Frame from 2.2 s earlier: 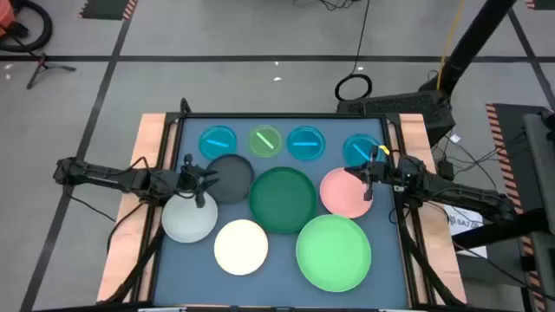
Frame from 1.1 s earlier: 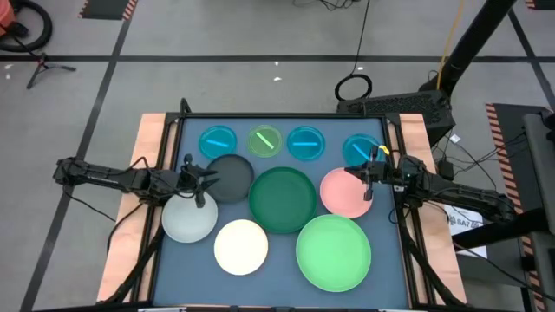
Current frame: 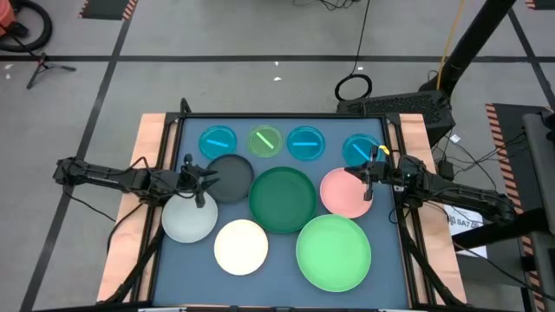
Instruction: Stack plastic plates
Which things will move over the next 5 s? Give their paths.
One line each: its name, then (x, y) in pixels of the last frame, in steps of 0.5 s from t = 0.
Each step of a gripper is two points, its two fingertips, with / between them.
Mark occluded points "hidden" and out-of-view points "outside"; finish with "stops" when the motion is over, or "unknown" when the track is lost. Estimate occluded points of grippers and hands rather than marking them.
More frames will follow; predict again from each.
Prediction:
robot's left gripper: (218, 173)/(220, 179) (218, 173)/(220, 179) (218, 173)/(220, 179) (216, 158)/(218, 165) (213, 155)/(214, 160) (217, 157)/(216, 162) (262, 182)/(264, 189) (280, 210)/(284, 215) (284, 240)/(289, 245) (289, 246)/(294, 250) (295, 255)/(300, 259)
robot's right gripper: (343, 172)/(343, 172) (343, 172)/(343, 172) (344, 169)/(344, 169) (347, 174)/(347, 174) (350, 186)/(350, 186) (347, 191)/(347, 191) (345, 200)/(345, 200) (343, 193)/(343, 193) (344, 206)/(344, 206) (353, 238)/(353, 238) (358, 241)/(358, 241)

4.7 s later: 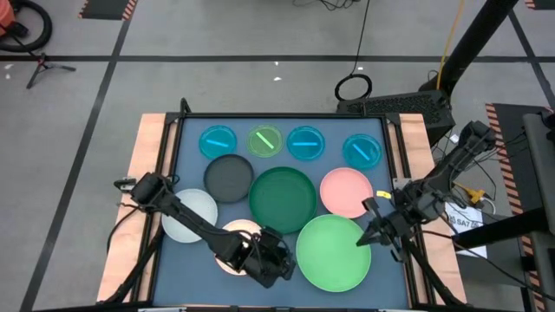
robot's left gripper: (287, 250)/(293, 255) (295, 255)/(300, 259) (295, 252)/(299, 255) (300, 257)/(300, 257) (296, 255)/(296, 255) (297, 254)/(298, 255) (295, 254)/(296, 255) (295, 256)/(296, 258) (294, 256)/(297, 258) (293, 247)/(302, 252) (294, 246)/(303, 252)
robot's right gripper: (358, 245)/(358, 245) (359, 237)/(359, 237) (361, 232)/(361, 232) stops

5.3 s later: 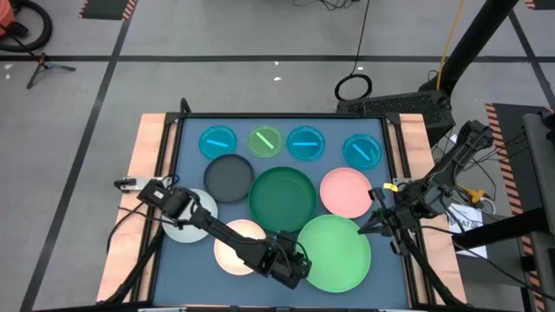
large light green plate: (334, 253) (335, 264) (330, 275) (313, 244) (295, 214) (277, 184) (284, 199) stops
robot's left gripper: (295, 250)/(304, 256) (299, 254)/(301, 256) (300, 251)/(300, 251) (264, 201)/(264, 202) (256, 163)/(257, 163) (259, 160)/(260, 162) (261, 158)/(262, 160) (263, 170)/(263, 173) (243, 187)/(243, 190) (240, 182)/(241, 185) (231, 166)/(232, 169)
robot's right gripper: (360, 233)/(360, 233) (359, 229)/(359, 229) (358, 229)/(358, 229) (358, 229)/(358, 229) (358, 230)/(358, 230) (358, 230)/(358, 230) (357, 230)/(357, 230) (342, 206)/(342, 206) (333, 181)/(333, 181) (313, 164)/(313, 164) (272, 152)/(272, 152)

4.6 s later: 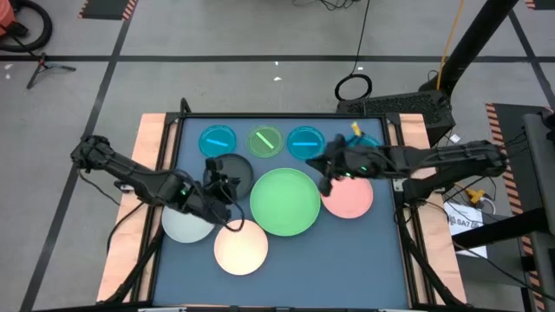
black plate: (229, 179) (229, 179) (229, 179) (229, 179) (229, 179) (229, 179) (229, 179) (228, 179) (229, 176) (245, 180) (264, 186)
robot's left gripper: (240, 178)/(241, 181) (228, 162)/(229, 164) (222, 154)/(224, 157) stops
robot's right gripper: (305, 162)/(305, 162) (265, 148)/(265, 148) (250, 154)/(250, 154) (241, 150)/(241, 150) (244, 156)/(247, 154) (245, 165)/(251, 160) (244, 167)/(250, 162) (244, 168)/(248, 165) (244, 159)/(244, 159) (256, 144)/(256, 144) (284, 163)/(284, 163)

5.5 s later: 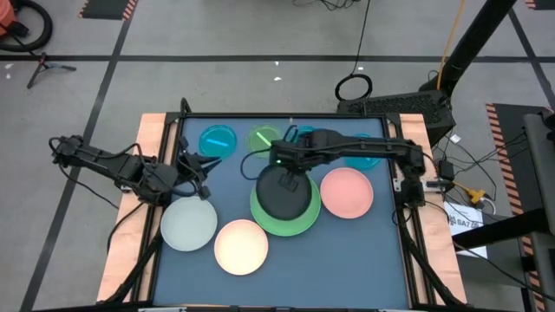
robot's left gripper: (221, 157)/(223, 160) (221, 158)/(223, 161) (221, 158)/(223, 161) (221, 158)/(223, 161) (221, 158)/(223, 161) (223, 158)/(224, 160) (235, 173)/(236, 175) (222, 219)/(223, 221) (203, 243)/(204, 246) stops
robot's right gripper: (294, 163)/(294, 163) (299, 168)/(299, 168) (302, 175)/(302, 174) (301, 177)/(303, 176) (299, 179)/(305, 174) (299, 189)/(304, 182) (306, 201)/(308, 192) stops

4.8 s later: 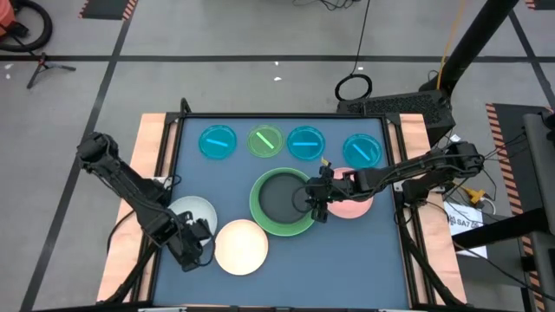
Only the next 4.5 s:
light grey plate: (189, 224) (189, 224) (189, 224) (189, 224) (189, 224) (189, 224) (191, 220) (196, 216) (215, 206) (235, 194)
robot's left gripper: (199, 246)/(200, 249) (201, 244)/(202, 247) (208, 250)/(208, 251) (204, 247)/(204, 249) (202, 240)/(204, 249) (202, 239)/(204, 248) (202, 242)/(203, 245) (203, 236)/(203, 237) (217, 228)/(217, 230) (236, 219)/(236, 220)

